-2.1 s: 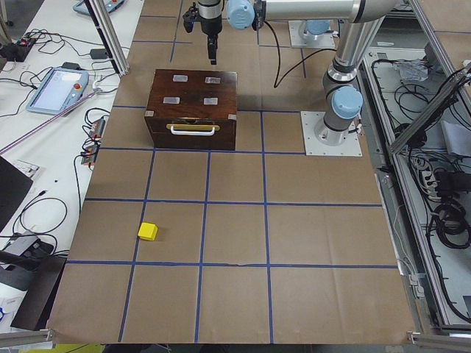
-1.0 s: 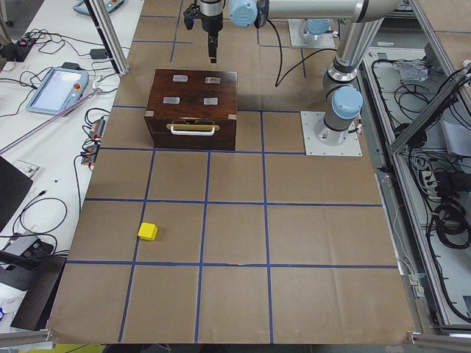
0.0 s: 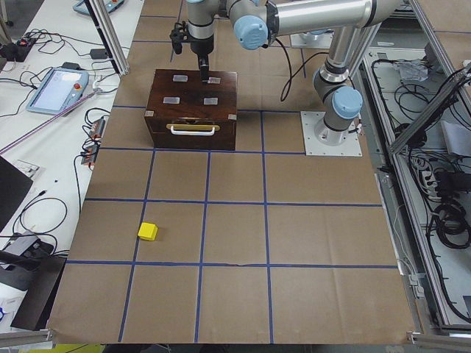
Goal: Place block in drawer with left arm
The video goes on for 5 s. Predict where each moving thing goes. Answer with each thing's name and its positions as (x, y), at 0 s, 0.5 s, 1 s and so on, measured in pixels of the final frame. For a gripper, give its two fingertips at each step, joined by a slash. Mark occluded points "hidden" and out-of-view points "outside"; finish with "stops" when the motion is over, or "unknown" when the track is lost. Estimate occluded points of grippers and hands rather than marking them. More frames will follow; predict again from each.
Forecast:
robot's left gripper: (204, 86)/(202, 69) (202, 113)/(201, 92) (200, 130)/(202, 107) (199, 137)/(200, 115) (195, 143)/(194, 120) (193, 147)/(193, 125) (192, 150)/(192, 128) (190, 150)/(190, 129) (189, 152)/(189, 131) stops

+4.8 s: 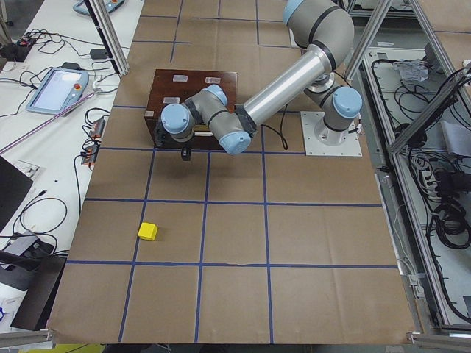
wooden drawer with white handle: (191, 120) (191, 123) (191, 125) (190, 130) (190, 136) (189, 138) (189, 141) stops
robot's left gripper: (189, 155)/(190, 133) (189, 157)/(190, 136) (190, 165)/(192, 143) (191, 170)/(193, 149) (194, 181)/(195, 159) (190, 183)/(192, 161) (191, 186)/(193, 164) (193, 193)/(194, 170) (186, 194)/(187, 171) (170, 204)/(172, 180) (147, 224)/(151, 199)

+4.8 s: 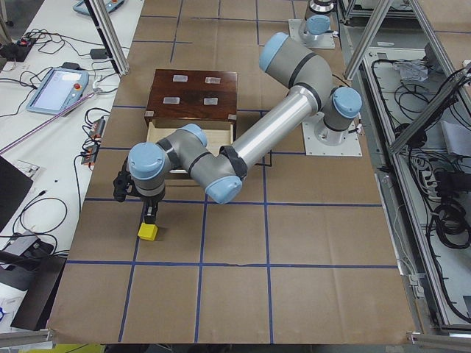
yellow block: (148, 232) (148, 232) (148, 232) (148, 232) (148, 232) (149, 224) (151, 216) (155, 206) (166, 193) (177, 181) (185, 164)
robot's left gripper: (153, 218)/(157, 193) (137, 236)/(143, 210) (137, 239)/(143, 214) (143, 240)/(148, 218) (146, 242)/(151, 221) (147, 240)/(150, 226) (146, 232)/(150, 217) (153, 212)/(156, 197) (164, 202)/(166, 187) (176, 190)/(177, 175) (196, 161)/(196, 147)

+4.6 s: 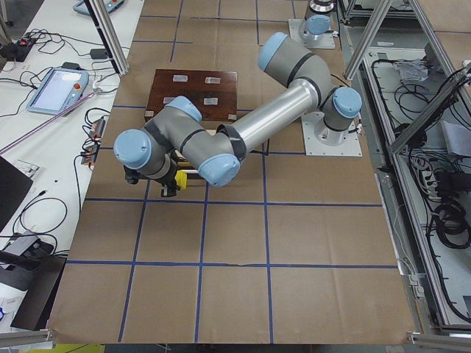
yellow block: (178, 179) (187, 161) (195, 143) (201, 129) (199, 133) (198, 136) (198, 140) (199, 144) stops
robot's left gripper: (179, 187)/(180, 172) (197, 156)/(198, 142) (202, 138)/(203, 126) (202, 137)/(203, 125) (200, 140)/(201, 129) (194, 142)/(196, 130) (187, 138)/(190, 119) (195, 120)/(195, 101) (202, 86)/(200, 69) (210, 65)/(207, 49) (220, 64)/(219, 49)

